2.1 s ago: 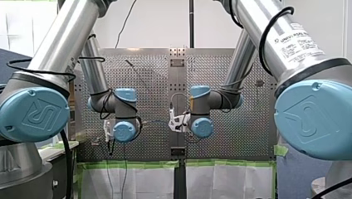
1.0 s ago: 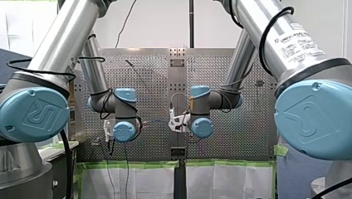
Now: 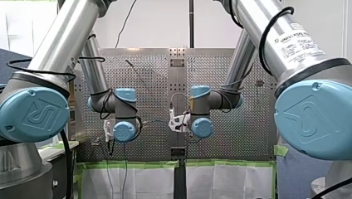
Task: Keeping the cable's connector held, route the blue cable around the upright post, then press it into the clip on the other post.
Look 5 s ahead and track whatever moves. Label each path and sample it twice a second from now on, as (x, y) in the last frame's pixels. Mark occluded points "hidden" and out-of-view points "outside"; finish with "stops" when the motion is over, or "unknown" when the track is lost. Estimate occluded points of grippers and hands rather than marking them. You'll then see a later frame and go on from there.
robot's right gripper: (189, 117) (189, 117) (189, 117) (189, 117) (189, 117) (189, 117) (189, 117) (189, 117) (191, 126) (193, 145) (192, 132)

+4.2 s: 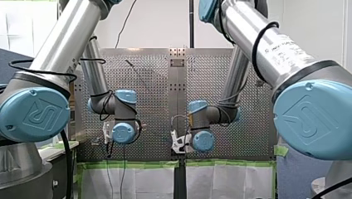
blue cable: (124, 161) (124, 155) (123, 150) (122, 144) (120, 136) (120, 130) (120, 126) (117, 122) (112, 119) (106, 115) (99, 111)
robot's left gripper: (138, 125) (136, 124) (135, 115) (133, 106) (131, 90) (130, 71) (128, 67) (127, 58) (122, 49) (117, 44) (112, 47)
robot's right gripper: (192, 138) (193, 141) (189, 124) (184, 106) (180, 80) (178, 69) (174, 64) (174, 53) (168, 50) (169, 44) (169, 55)

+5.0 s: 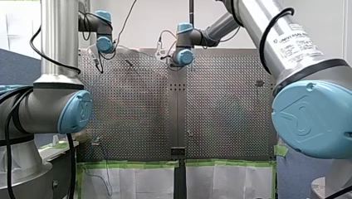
blue cable: (99, 111) (106, 116) (113, 121) (120, 126) (132, 137) (131, 138) (128, 136) (130, 134) (130, 132) (128, 128) (128, 122)
robot's left gripper: (112, 47) (114, 57) (117, 65) (123, 74) (124, 80) (127, 78) (125, 78) stops
robot's right gripper: (169, 55) (172, 61) (172, 70) (170, 85) (171, 89) (171, 106) (174, 119) (175, 132) (179, 149) (187, 169) (194, 184)

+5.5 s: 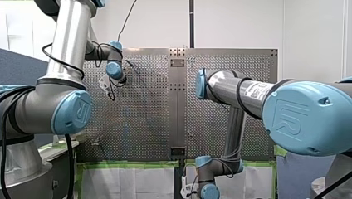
blue cable: (128, 120) (129, 118) (130, 117) (131, 115) (131, 113) stops
robot's right gripper: (198, 189) (200, 177) (202, 164) (204, 151) (211, 148) stops

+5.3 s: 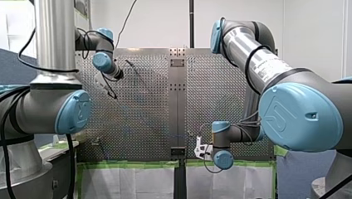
robot's left gripper: (120, 74) (119, 63) (118, 50) (119, 46) (122, 52) (123, 53) stops

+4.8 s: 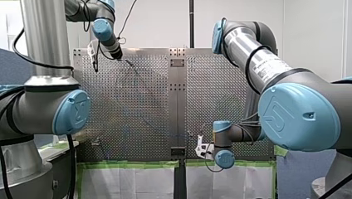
robot's left gripper: (120, 55) (126, 52) (135, 60) (144, 73) (145, 73) (144, 78) (142, 81) (139, 85) (139, 90) (140, 99) (139, 101)

